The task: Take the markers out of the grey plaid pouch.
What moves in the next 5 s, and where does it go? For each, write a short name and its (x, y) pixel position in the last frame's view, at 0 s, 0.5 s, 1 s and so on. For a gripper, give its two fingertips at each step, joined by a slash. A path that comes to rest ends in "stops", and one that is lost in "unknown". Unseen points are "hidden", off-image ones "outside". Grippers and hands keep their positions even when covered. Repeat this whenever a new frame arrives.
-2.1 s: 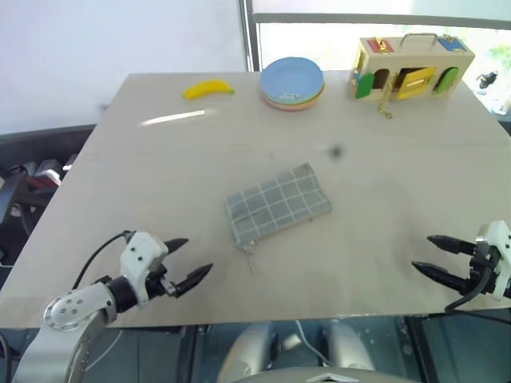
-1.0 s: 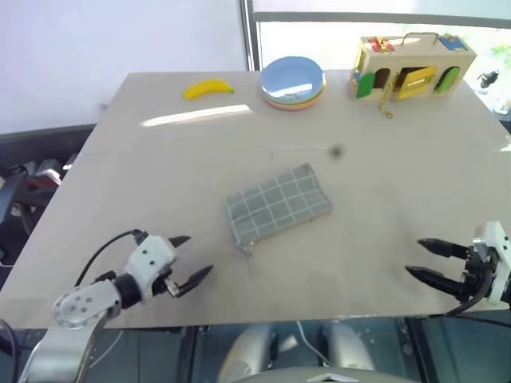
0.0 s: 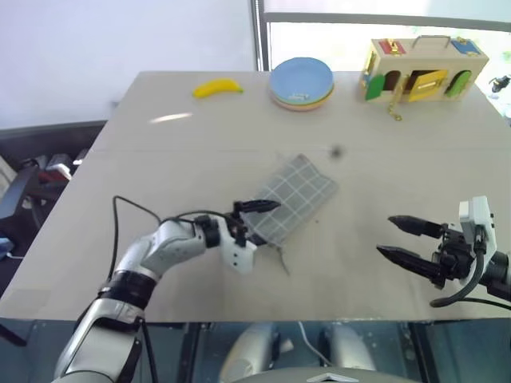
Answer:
grey plaid pouch: (287, 201) (296, 197) (304, 194) (311, 194) (326, 198) (342, 188) (345, 191) (345, 194) (346, 193) (347, 196) (350, 204)
left gripper: (281, 204)/(270, 239) (293, 211)/(285, 233) (302, 214)/(296, 227) (310, 216)/(305, 224) (317, 212)/(312, 218) (312, 198)/(307, 194) (322, 205)/(317, 201) (322, 207)/(317, 202) (321, 193)/(315, 189) (325, 194)/(318, 190) (329, 203)/(322, 199)
right gripper: (387, 218)/(376, 247) (364, 221)/(354, 242) (333, 225)/(328, 237) (330, 221)/(327, 226) (382, 196)/(382, 200) (396, 180)/(392, 186) (380, 174)/(368, 184) (357, 189)/(352, 197) (355, 182)/(346, 209) (362, 178)/(355, 216) (373, 183)/(369, 212)

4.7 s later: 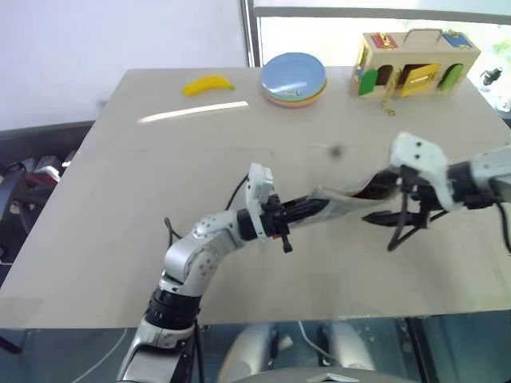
grey plaid pouch: (347, 199) (352, 207) (356, 215) (348, 220) (336, 226) (327, 231) (324, 228) (316, 237) (309, 234) (305, 233) (302, 234)
left gripper: (330, 201)/(323, 197) (328, 204)/(322, 201) (327, 208)/(321, 205) (323, 210)/(317, 207) (316, 212)/(310, 210) (310, 217)/(303, 214) (301, 217)/(294, 214) (290, 236)/(285, 230) (286, 228)/(281, 222) (284, 225)/(278, 218) (281, 229)/(276, 223)
right gripper: (366, 180)/(361, 218) (377, 185)/(374, 208) (389, 189)/(387, 198) (357, 203)/(355, 212) (334, 211)/(337, 224) (318, 218)/(323, 233) (314, 221)/(319, 234) (300, 232)/(308, 246) (295, 226)/(303, 241) (292, 223)/(299, 239) (288, 225)/(295, 238)

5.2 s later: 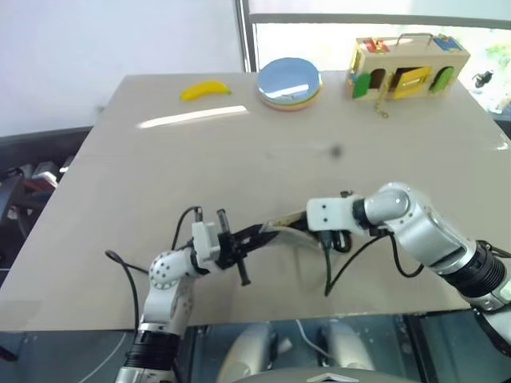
grey plaid pouch: (301, 234) (299, 227) (295, 216) (295, 212) (295, 212) (295, 211) (299, 214) (303, 215) (308, 212) (310, 207) (311, 214)
black marker with red cap: hidden hidden hidden hidden hidden hidden hidden hidden (316, 216) (327, 178) (379, 203)
left gripper: (280, 231)/(275, 225) (276, 228)/(270, 222) (270, 228)/(266, 221) (269, 231)/(264, 223) (268, 231)/(264, 223) (271, 223)/(266, 215) (277, 225)/(272, 218) (281, 227)/(275, 219) (279, 210)/(272, 204) (277, 208)/(271, 203) (276, 219)/(269, 213)
right gripper: (287, 226)/(293, 238) (284, 219)/(287, 231) (283, 211)/(278, 222) (287, 214)/(282, 224) (283, 212)/(280, 223) (280, 211)/(279, 220) (285, 213)/(286, 222) (289, 215)/(291, 223) (296, 205)/(295, 215) (327, 170)/(327, 186) (380, 196)/(381, 210)

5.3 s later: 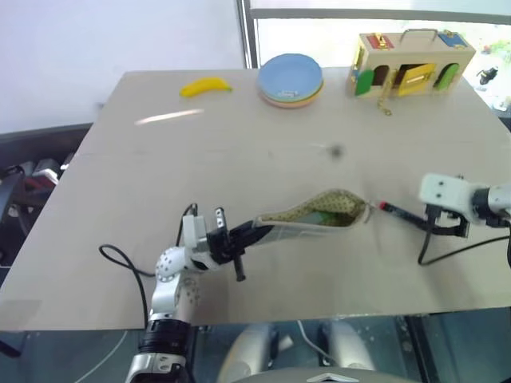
grey plaid pouch: (311, 218) (311, 217) (311, 215) (309, 221) (306, 226) (308, 223) (311, 217) (313, 214) (294, 197) (270, 176) (246, 162)
green highlighter: (315, 219) hidden hidden hidden hidden hidden (318, 215) (317, 194) (349, 195) (388, 200) (421, 205)
left gripper: (275, 225)/(268, 219) (279, 221)/(273, 216) (283, 216)/(277, 211) (285, 222)/(279, 217) (286, 229)/(281, 222) (287, 231)/(282, 224) (286, 228)/(280, 221) (285, 220)/(278, 214) (266, 206)/(259, 200) (243, 190)/(237, 184) (220, 184)/(216, 176)
right gripper: (411, 211)/(414, 225) (362, 200)/(355, 214) (301, 205)/(297, 215) (296, 212)/(297, 226) (292, 218)/(298, 237) (293, 217)/(297, 233) (305, 208)/(299, 219) (314, 186)/(310, 205) (347, 179)/(338, 200) (386, 175)/(370, 199) (419, 174)/(398, 200)

